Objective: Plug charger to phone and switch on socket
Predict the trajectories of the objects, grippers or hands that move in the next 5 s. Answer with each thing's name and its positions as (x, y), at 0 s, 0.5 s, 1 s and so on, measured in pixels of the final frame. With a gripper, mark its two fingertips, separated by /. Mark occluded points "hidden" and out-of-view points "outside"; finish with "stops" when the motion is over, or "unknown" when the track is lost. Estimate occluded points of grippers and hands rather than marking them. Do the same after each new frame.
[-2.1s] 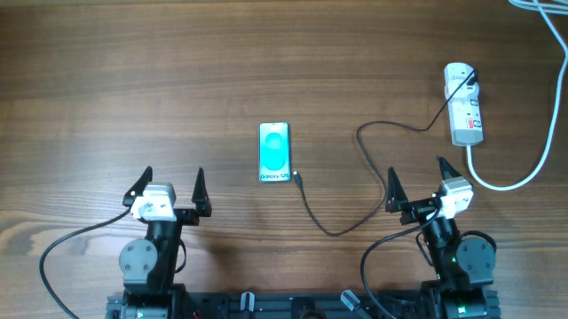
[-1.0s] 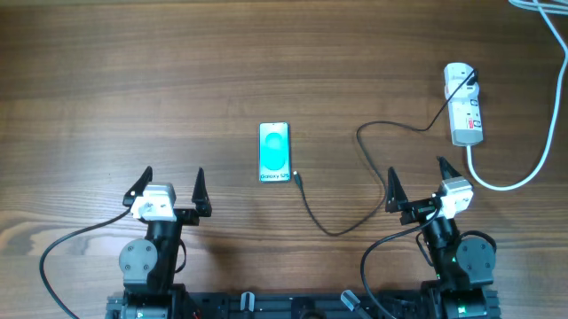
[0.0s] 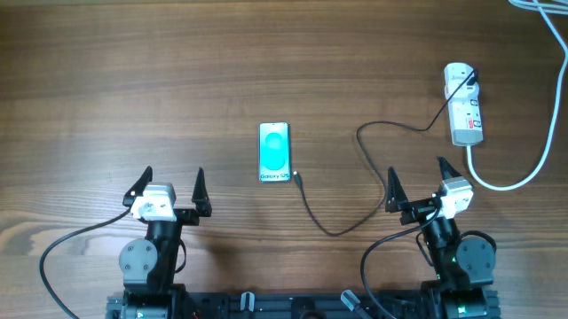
robot's left gripper: (152, 168)/(200, 170) (152, 168)/(200, 170) (152, 168)/(200, 170) (152, 168)/(200, 170) (152, 168)/(200, 170) (160, 168)/(204, 169) (140, 138)/(191, 134) (190, 103)/(228, 87) (240, 113)/(240, 113) (279, 127)/(279, 127) (267, 121)/(310, 115)

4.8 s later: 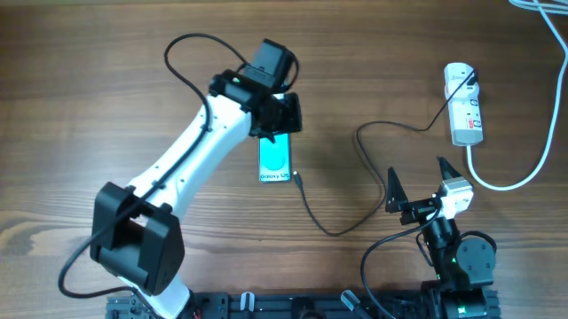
smartphone with turquoise screen: (274, 152) (274, 152) (274, 152) (274, 152) (274, 152) (272, 156) (270, 161) stops
robot's left gripper: (279, 125)/(299, 122) (264, 128)/(306, 121) (258, 137)/(298, 133) (252, 139)/(292, 135) (254, 157)/(293, 154) (259, 161)/(285, 160) (248, 168)/(287, 166) (248, 166)/(287, 164) (250, 164)/(286, 164) (251, 167)/(290, 166) (252, 167)/(290, 166)

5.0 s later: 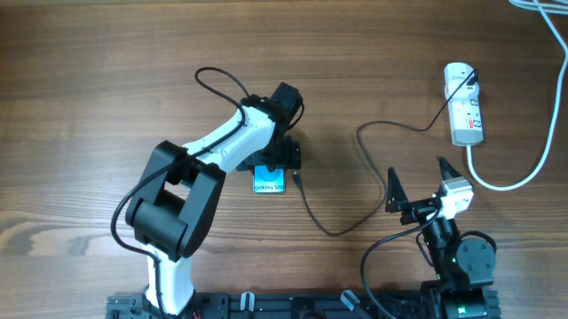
robot's left gripper: (252, 167)/(290, 166) (255, 164)/(289, 164) (253, 159)/(289, 158) (253, 160)/(286, 159) (249, 165)/(284, 164) (249, 166)/(288, 167) (256, 167)/(283, 168) (242, 166)/(276, 162) (240, 166)/(278, 161) stops

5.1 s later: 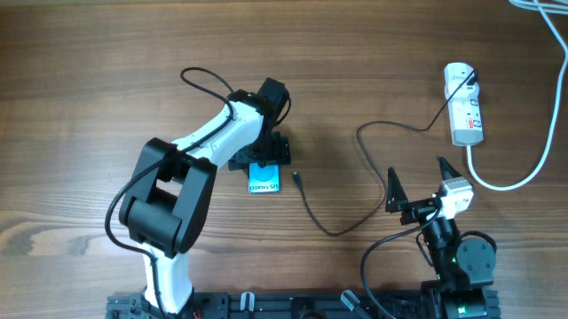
smartphone with turquoise screen: (263, 163) (262, 163) (261, 163) (262, 158) (264, 142) (276, 142) (276, 142) (276, 142) (275, 141) stops
robot's left gripper: (244, 167)/(280, 163) (246, 166)/(278, 163) (248, 166)/(276, 164) (248, 157)/(277, 154) (254, 146)/(279, 142) (266, 144)/(289, 143) (267, 144)/(290, 143) (267, 144)/(290, 143) (267, 144)/(290, 143) (265, 142)/(288, 141) (263, 142)/(286, 141)
robot's right gripper: (391, 169)/(438, 159) (391, 169)/(438, 159) (391, 169)/(438, 159) (391, 169)/(438, 159) (394, 167)/(437, 161) (377, 173)/(399, 170) (368, 158)/(401, 165) (344, 140)/(375, 152) (289, 165)/(321, 165) (268, 160)/(298, 160) (267, 159)/(291, 159)

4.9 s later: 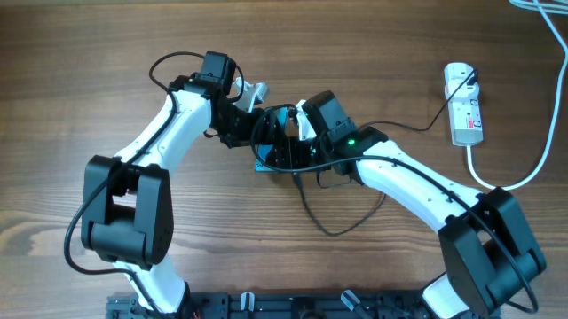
smartphone with turquoise screen: (271, 139) (275, 140) (279, 141) (280, 140) (279, 125) (275, 110) (272, 105) (272, 105) (269, 117) (265, 131) (262, 145)
robot's left gripper: (262, 142)/(286, 140) (264, 144)/(287, 140) (272, 147)/(294, 139) (273, 147)/(296, 138) (281, 132)/(293, 122) (283, 117)/(284, 112) (280, 107)/(280, 107) (280, 104)/(280, 103) (285, 106)/(285, 106) (287, 112)/(287, 112) (265, 144)/(266, 143)
robot's right gripper: (267, 158)/(290, 158) (266, 155)/(290, 155) (270, 156)/(282, 157) (281, 155)/(282, 155) (282, 140)/(283, 140) (277, 126)/(278, 126) (275, 123)/(276, 123) (275, 126)/(275, 126) (273, 129)/(279, 129) (281, 128)/(294, 128) (314, 133)/(350, 138)

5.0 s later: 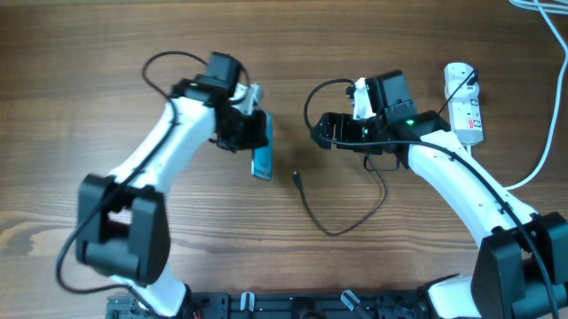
smartphone with turquoise screen: (262, 145) (272, 158) (278, 165) (270, 156) (248, 141) (239, 134) stops
robot's left gripper: (265, 144)/(266, 143) (276, 158)/(276, 158) (278, 160)/(281, 161) (277, 157)/(277, 157) (245, 138)/(245, 137) (244, 129)/(244, 129) stops
robot's right gripper: (314, 133)/(350, 138) (324, 125)/(362, 131) (325, 124)/(363, 131) (325, 129)/(346, 132) (306, 212)/(328, 206) (304, 222)/(326, 211) (328, 200)/(350, 193) (317, 184)/(341, 177) (320, 174)/(329, 172) (323, 171)/(326, 171) (325, 176)/(326, 176)

